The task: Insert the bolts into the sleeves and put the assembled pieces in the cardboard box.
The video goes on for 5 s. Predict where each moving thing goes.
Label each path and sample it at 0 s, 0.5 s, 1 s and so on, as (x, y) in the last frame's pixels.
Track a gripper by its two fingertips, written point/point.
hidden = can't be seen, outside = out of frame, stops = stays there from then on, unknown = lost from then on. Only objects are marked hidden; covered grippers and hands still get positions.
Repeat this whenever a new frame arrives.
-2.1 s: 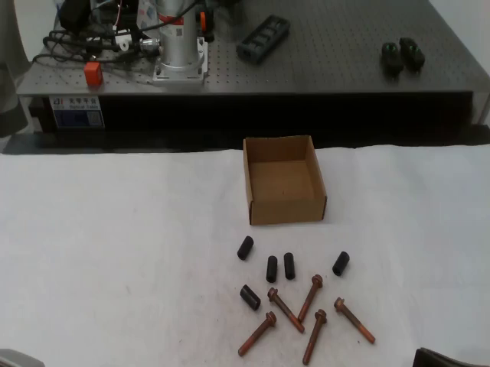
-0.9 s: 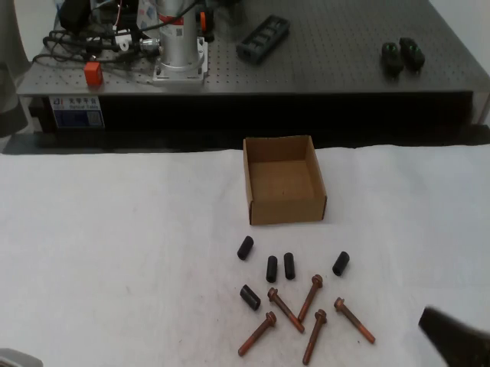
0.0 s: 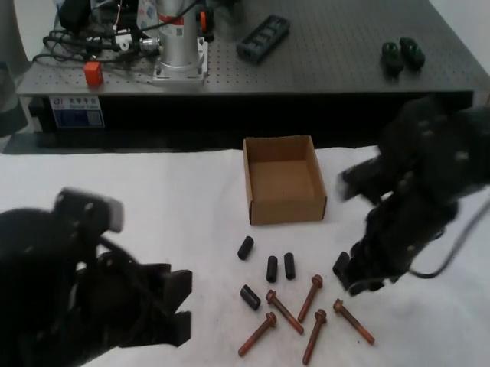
rusty bolt: (353, 321) (353, 321) (355, 308) (390, 322) (418, 332) (412, 322) (391, 267) (350, 133) (322, 115) (309, 156) (294, 155)
black sleeve: (245, 248) (245, 248) (245, 248) (245, 248) (245, 248) (245, 248) (252, 230) (285, 195) (299, 195) (299, 196) (290, 164)
left gripper: (166, 268)/(188, 277) (178, 270)/(198, 279) (199, 289)/(217, 301) (222, 255)/(238, 264) (240, 233)/(254, 240) (241, 255)/(250, 260) (248, 239)/(256, 242) (286, 200)/(292, 208) (303, 196)/(308, 207) (303, 197)/(308, 209) (292, 164)/(298, 174)
right gripper: (354, 291)/(374, 284) (346, 330)/(364, 317) (348, 307)/(358, 302) (383, 317)/(392, 311) (411, 324)/(419, 317) (405, 315)/(413, 308) (384, 262)/(391, 254) (344, 127)/(350, 116) (316, 109)/(322, 95) (303, 151)/(308, 137) (335, 172)/(340, 158)

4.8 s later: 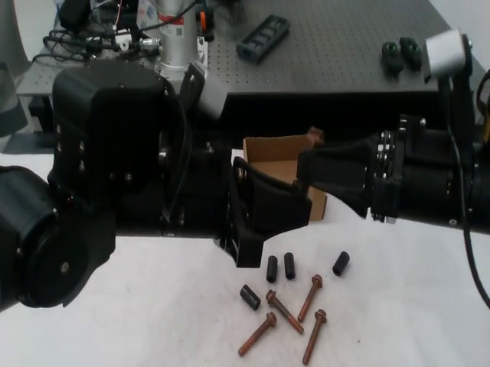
rusty bolt: (305, 174) (276, 126) (270, 173) (270, 184) (269, 186) (269, 186) (269, 186) hidden hidden hidden (269, 186)
black sleeve: (299, 196) (276, 115) (273, 165) (272, 179) (272, 181) (272, 181) (272, 181) hidden hidden hidden (272, 181)
rusty bolt: (258, 333) (258, 333) (258, 333) (258, 333) (258, 333) (258, 333) (258, 333) (258, 333) (262, 311) (286, 202) (302, 139)
black sleeve: (289, 265) (289, 265) (289, 265) (289, 265) (289, 265) (289, 265) (299, 257) (331, 225) (368, 234) (342, 266) (324, 269)
left gripper: (302, 198)/(307, 209) (276, 114)/(284, 121) (266, 167)/(276, 171) (258, 169)/(276, 172) (221, 123)/(243, 131) (185, 176)/(211, 188) (213, 273)/(234, 284) (253, 332)/(267, 338) (260, 307)/(269, 313) (288, 186)/(293, 196) (305, 116)/(309, 127)
right gripper: (299, 171)/(304, 157) (389, 174)/(394, 160) (406, 233)/(410, 219) (385, 263)/(399, 253) (313, 243)/(331, 236) (287, 268)/(304, 261) (296, 264)/(306, 263) (325, 230)/(335, 229) (361, 238)/(371, 234) (337, 271)/(344, 263) (318, 275)/(324, 264)

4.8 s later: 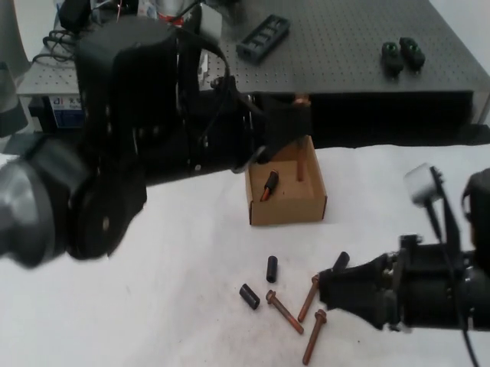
rusty bolt: (301, 137) (304, 142) (307, 146) (311, 137) (315, 119) (293, 188) (294, 189) (294, 189) (294, 189) hidden hidden
black sleeve: (327, 285) (319, 245) (310, 204) (309, 159) (313, 109) (292, 183) (292, 185) (292, 185) (292, 185) hidden hidden
black sleeve: (341, 264) (341, 264) (341, 264) (341, 264) (341, 264) (341, 264) (341, 264) (341, 264) (354, 260) (388, 251) (422, 243)
left gripper: (304, 114)/(308, 125) (307, 119)/(311, 130) (311, 124)/(314, 136) (294, 157)/(303, 170) (264, 208)/(282, 223) (250, 237)/(266, 251) (248, 237)/(264, 251) (247, 239)/(263, 253) (255, 248)/(271, 263) (276, 268)/(291, 279) (297, 287)/(311, 295)
right gripper: (322, 291)/(328, 280) (313, 251)/(318, 240) (303, 212)/(309, 200) (301, 165)/(309, 155) (305, 115)/(314, 107) (289, 190)/(298, 187) (304, 178)/(328, 174) (330, 237)/(356, 238) (342, 263)/(366, 264) (377, 254)/(397, 253) (412, 244)/(427, 242)

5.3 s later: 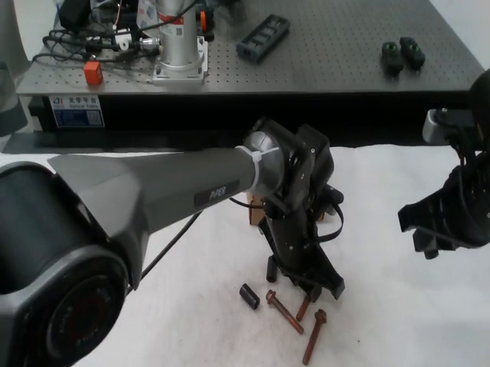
rusty bolt: (309, 297) (296, 235) (298, 153) (313, 150) (322, 150) (324, 147) (322, 132) (294, 176) hidden hidden hidden
black sleeve: (431, 245) (408, 247) (370, 242) (327, 217) (315, 193) (321, 167) (321, 127) (293, 170) hidden hidden hidden
left gripper: (307, 294)/(315, 298) (295, 232)/(303, 236) (299, 141)/(306, 148) (317, 131)/(322, 140) (326, 128)/(330, 138) (322, 135)/(327, 146) (288, 164)/(300, 178) (244, 239)/(260, 251) (215, 277)/(234, 289) (192, 302)/(211, 315) (189, 310)/(208, 322)
right gripper: (420, 246)/(436, 244) (398, 248)/(411, 243) (361, 243)/(369, 233) (318, 221)/(325, 210) (305, 199)/(312, 187) (312, 173)/(319, 161) (313, 131)/(320, 122) (288, 173)/(298, 169) (277, 234)/(291, 229) (272, 296)/(291, 287) (279, 311)/(291, 305)

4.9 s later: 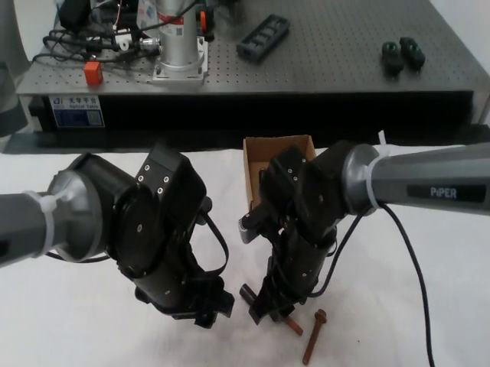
rusty bolt: (283, 314) (298, 283) (363, 258) (409, 261) (400, 243) (355, 167) (329, 138) (325, 154) (315, 157) (296, 138) (284, 143)
black sleeve: (272, 269) (272, 269) (272, 269) (272, 269) (275, 258) (302, 228) (319, 209) (319, 210) (312, 193) (295, 145) (285, 133)
left gripper: (187, 311)/(206, 324) (196, 304)/(215, 315) (234, 255)/(262, 266) (258, 252)/(283, 261) (267, 263)/(281, 267) (302, 231)/(308, 239) (322, 211)/(326, 222) (322, 210)/(326, 222) (314, 192)/(319, 203) (295, 144)/(302, 152) (282, 133)/(291, 138)
right gripper: (276, 318)/(288, 311) (292, 283)/(303, 278) (356, 252)/(366, 247) (401, 251)/(411, 245) (393, 232)/(401, 224) (349, 157)/(356, 146) (324, 128)/(330, 115) (319, 145)/(324, 130) (331, 152)/(336, 136) (369, 144)/(375, 128) (402, 139)/(409, 121)

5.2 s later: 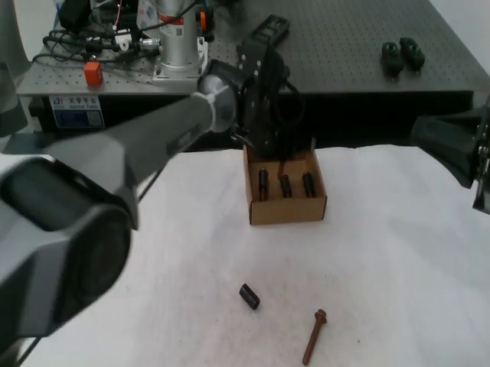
black sleeve: (286, 185) (291, 186) (295, 187) hidden hidden hidden (296, 187) hidden hidden hidden (296, 187)
rusty bolt: (284, 160) (274, 180) (271, 184) hidden hidden hidden (272, 184) hidden hidden hidden (272, 184)
black sleeve: (286, 151) (274, 174) (271, 179) hidden hidden hidden (272, 179) hidden hidden hidden hidden
rusty bolt: (315, 336) (315, 336) (315, 336) (315, 336) (315, 336) (315, 336) (315, 336) (315, 336) (313, 335) (308, 297) (293, 167)
black sleeve: (250, 297) (250, 297) (250, 297) (250, 297) (250, 297) (251, 297) (363, 224) (460, 280) (463, 286) (436, 287) (317, 283)
left gripper: (280, 152)/(289, 155) (268, 176)/(279, 177) (216, 133)/(237, 141) (142, 135)/(165, 148) (110, 160)/(134, 174) (103, 164)/(127, 178) (217, 242)/(237, 250) (305, 322)/(321, 330) (310, 331)/(319, 337) (303, 294)/(312, 298) (297, 147)/(302, 158)
right gripper: (413, 138)/(420, 120) (402, 166)/(409, 151) (335, 248)/(351, 237) (264, 292)/(283, 282) (244, 304)/(258, 294) (249, 306)/(258, 299) (358, 231)/(369, 226) (455, 284)/(464, 277) (458, 291)/(467, 284) (429, 291)/(437, 283) (311, 291)/(316, 278)

